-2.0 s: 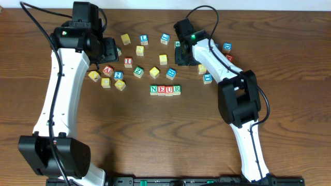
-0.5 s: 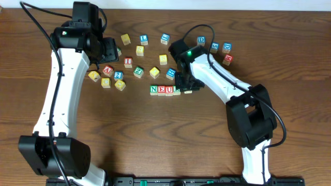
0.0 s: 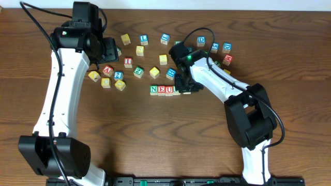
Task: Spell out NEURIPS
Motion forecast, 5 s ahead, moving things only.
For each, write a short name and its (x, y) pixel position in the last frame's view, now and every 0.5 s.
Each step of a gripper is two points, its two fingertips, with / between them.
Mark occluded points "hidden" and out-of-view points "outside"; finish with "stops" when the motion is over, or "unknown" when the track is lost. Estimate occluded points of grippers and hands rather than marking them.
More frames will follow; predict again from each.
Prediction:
robot's right gripper: (184, 89)/(190, 89) (184, 92)/(191, 91) (186, 90)/(195, 90) (197, 84)/(197, 84) (195, 88)/(195, 88) (193, 89)/(193, 89) (191, 89)/(191, 89) (189, 89)/(189, 89) (193, 75)/(198, 75) (184, 34)/(194, 33) (183, 45)/(194, 44)

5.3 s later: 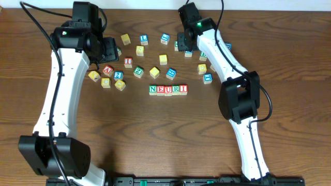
blue P block: (189, 52) (189, 52) (188, 52) (191, 49) (205, 55) (205, 74) (198, 85) (196, 87) (194, 90) stops
robot's right gripper: (182, 45)/(193, 44) (184, 48)/(193, 48) (186, 48)/(191, 48) (189, 49)/(192, 49) (207, 46)/(212, 46) (202, 72)/(206, 71) (193, 85)/(197, 85) (192, 86)/(196, 86) (190, 86)/(198, 86) (192, 81)/(200, 82) (202, 87)/(206, 88)

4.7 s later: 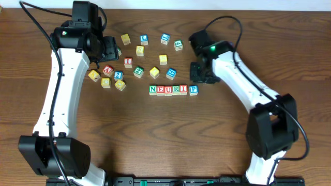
yellow S block: (163, 59) (163, 59) (163, 59) (163, 59) (163, 59) (163, 59) (163, 59) (163, 59) (165, 61) (188, 58) (205, 65)
robot's left gripper: (96, 55)/(114, 52) (96, 54)/(114, 52) (96, 55)/(114, 52) (96, 55)/(114, 52) (93, 54)/(111, 52) (85, 55)/(103, 52) stops
robot's right gripper: (199, 79)/(205, 80) (201, 90)/(205, 91) (198, 93)/(202, 93) (195, 92)/(200, 92) (183, 52)/(192, 51) (156, 46)/(169, 45) (156, 55)/(167, 54) (159, 58)/(166, 58) (163, 59)/(167, 58) (184, 41)/(189, 40) (203, 64)/(208, 63)

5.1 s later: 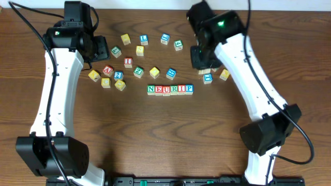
yellow S block: (205, 68) (202, 83) (200, 89) (199, 89) (200, 89) (200, 89) (202, 91) (204, 94) (204, 96) (204, 96) hidden
robot's right gripper: (202, 68)/(208, 67) (199, 84)/(203, 84) (197, 86)/(201, 86) (197, 87)/(203, 87) (195, 87)/(204, 87) (196, 87)/(203, 87) (198, 86)/(206, 86) (200, 86)/(205, 86) (213, 82)/(213, 82) (212, 101)/(212, 101) (205, 100)/(205, 100)

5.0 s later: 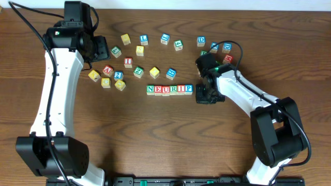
yellow S block: hidden hidden (202, 90) (202, 90) (201, 90) (201, 90) (200, 90) (195, 90) stops
robot's left gripper: (85, 55)/(103, 53) (85, 55)/(103, 52) (85, 55)/(103, 53) (85, 55)/(103, 52) (85, 55)/(103, 52) (85, 55)/(103, 52) (85, 55)/(103, 52) (85, 55)/(103, 52) (84, 54)/(103, 51) (62, 53)/(95, 47) (64, 53)/(96, 47)
robot's right gripper: (205, 100)/(205, 100) (203, 96)/(203, 96) (202, 90)/(202, 90) (209, 86)/(209, 86) (208, 90)/(208, 90) (206, 89)/(206, 89) (205, 88)/(205, 88) (201, 88)/(201, 88) (203, 82)/(209, 82) (220, 64)/(251, 64) (244, 69)/(280, 70)

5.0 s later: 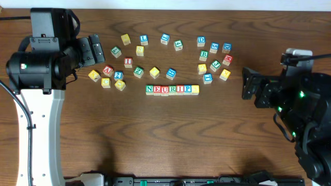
robot's left gripper: (64, 53)/(96, 47) (64, 53)/(96, 47) (64, 53)/(96, 47) (64, 53)/(96, 48) (64, 53)/(96, 47) (64, 53)/(96, 47) (64, 53)/(96, 47) (58, 74)/(92, 68) (56, 95)/(87, 87) (70, 110)/(98, 104) (71, 110)/(99, 105)
robot's right gripper: (244, 69)/(280, 70) (245, 77)/(281, 78) (254, 71)/(288, 75) (250, 97)/(279, 99) (241, 104)/(268, 106) stops

